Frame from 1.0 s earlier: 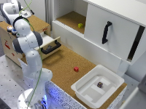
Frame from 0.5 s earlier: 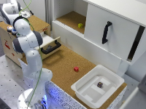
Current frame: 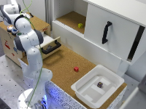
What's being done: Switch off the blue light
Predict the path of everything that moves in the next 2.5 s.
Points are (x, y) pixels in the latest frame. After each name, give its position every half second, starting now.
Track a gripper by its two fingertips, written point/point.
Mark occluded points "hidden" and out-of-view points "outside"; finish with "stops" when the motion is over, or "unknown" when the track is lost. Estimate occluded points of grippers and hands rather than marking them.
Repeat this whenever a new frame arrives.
gripper: (16, 26)/(16, 26) (16, 26)/(16, 26) (19, 21)/(18, 22) (29, 22)/(21, 24) (38, 26)/(29, 27) (48, 31)/(40, 31)

